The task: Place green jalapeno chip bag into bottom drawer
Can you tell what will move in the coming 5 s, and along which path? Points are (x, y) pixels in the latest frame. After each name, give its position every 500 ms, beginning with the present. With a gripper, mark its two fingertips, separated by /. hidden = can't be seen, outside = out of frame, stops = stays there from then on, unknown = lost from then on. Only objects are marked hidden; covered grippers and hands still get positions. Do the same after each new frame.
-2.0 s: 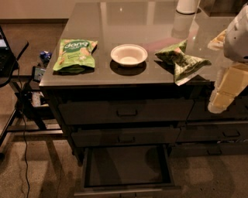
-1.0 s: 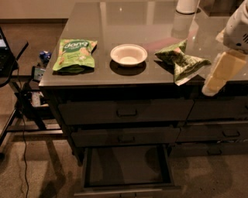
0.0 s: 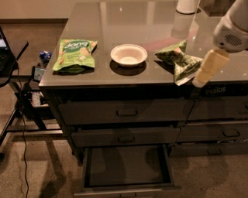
green jalapeno chip bag: (182, 61) (182, 61) (182, 61) (182, 61) (182, 61) (182, 61) (182, 61) (181, 63) (180, 64) (181, 66) (189, 70)
robot gripper: (197, 84)/(217, 44) (187, 79)/(206, 43) (180, 76)/(199, 43) (174, 74)/(193, 43) (167, 72)/(187, 43) (167, 74)/(185, 48) (169, 77)/(186, 51) (171, 73)/(181, 59) (172, 71)/(179, 63) (176, 71)/(180, 66) (184, 75)/(188, 70)

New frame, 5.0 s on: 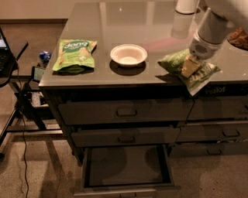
green jalapeno chip bag: (189, 70) (197, 77) (198, 79) (198, 99) (191, 116) (182, 131) (174, 147) (172, 150) (167, 158) (161, 164) (158, 167)
robot gripper: (184, 75)/(188, 70) (193, 83)/(197, 78) (194, 86)/(198, 80) (193, 104)/(196, 99) (186, 121)/(190, 115) (177, 135)/(181, 130) (168, 150)/(172, 145) (167, 153)/(170, 148) (161, 161)/(164, 156) (155, 166)/(158, 161) (152, 169)/(155, 164)

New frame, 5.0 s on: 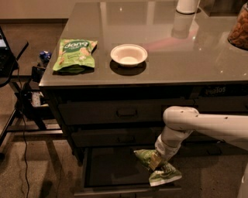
green jalapeno chip bag: (158, 167) (150, 172) (145, 176) (145, 176) (145, 175) (142, 175) (137, 176) (133, 175) (126, 170) (126, 171) (125, 172)
robot gripper: (152, 169)/(155, 164) (145, 175)/(148, 170) (139, 178)/(141, 173) (139, 178)/(141, 174) (141, 177)/(142, 172) (137, 177)/(139, 172) (133, 178)/(134, 173) (129, 176)/(130, 171) (122, 172)/(123, 167) (122, 173)/(123, 168) (121, 174)/(122, 169)

